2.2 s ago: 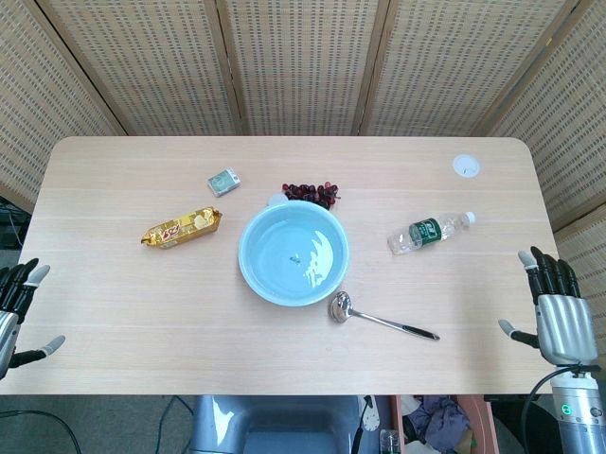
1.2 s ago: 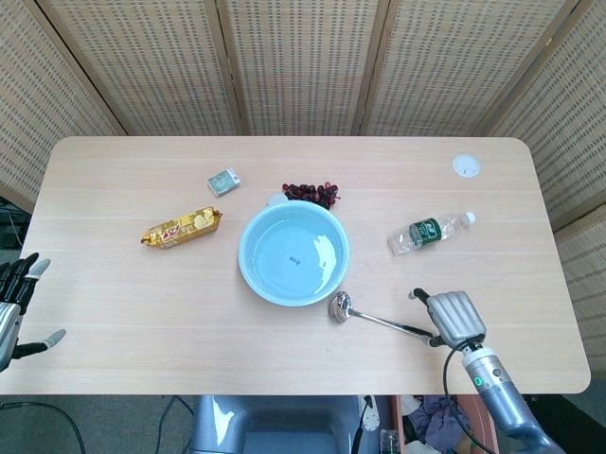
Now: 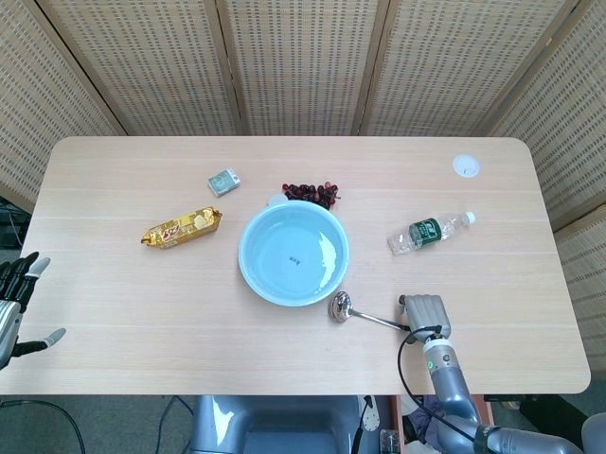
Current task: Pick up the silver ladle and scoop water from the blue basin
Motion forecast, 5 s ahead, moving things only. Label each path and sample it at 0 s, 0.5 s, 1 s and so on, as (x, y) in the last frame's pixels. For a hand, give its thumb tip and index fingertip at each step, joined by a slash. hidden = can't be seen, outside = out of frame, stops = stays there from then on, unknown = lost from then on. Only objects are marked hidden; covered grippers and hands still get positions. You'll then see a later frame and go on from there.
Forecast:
silver ladle with black handle: (377, 319) (378, 315) (378, 313) (378, 313) (378, 313) (378, 313) (378, 313) (380, 314) (386, 315) (389, 319) (377, 299)
right robot hand: (408, 328)/(401, 313) (412, 320)/(407, 303) (411, 320)/(406, 305) (412, 319)/(406, 304) (411, 320)/(404, 307) (409, 321)/(403, 309) (409, 321)/(403, 309) (412, 321)/(407, 311) (418, 321)/(415, 312) (421, 322)/(418, 312) (411, 300)/(408, 290)

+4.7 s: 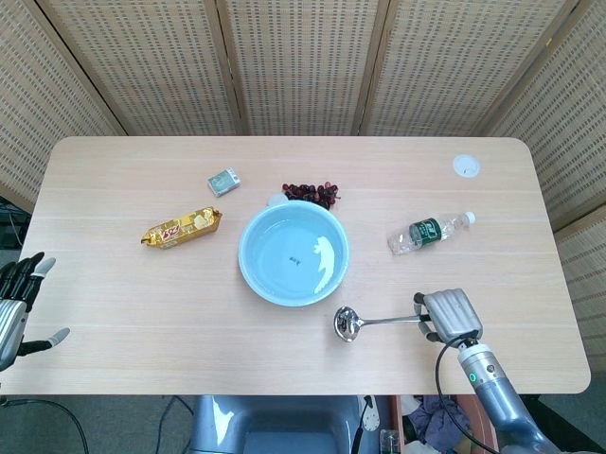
silver ladle with black handle: (388, 322) (369, 285) (330, 240) (321, 236) (316, 223) (321, 219) (326, 226) (330, 244) (338, 253) (341, 236) (340, 239)
left robot hand: (68, 329)/(55, 258) (70, 325)/(56, 254) (73, 321)/(60, 250) (70, 317)/(56, 247) (69, 316)/(56, 246) (68, 316)/(54, 246) (67, 316)/(53, 246) (69, 318)/(56, 247) stops
right robot hand: (420, 323)/(418, 313) (404, 285)/(401, 274) (365, 239)/(361, 230) (345, 237)/(339, 228) (338, 230)/(333, 219) (339, 223)/(333, 213) (342, 229)/(336, 219) (351, 242)/(345, 233) (358, 247)/(352, 237) (363, 236)/(358, 226) (362, 237)/(357, 228)

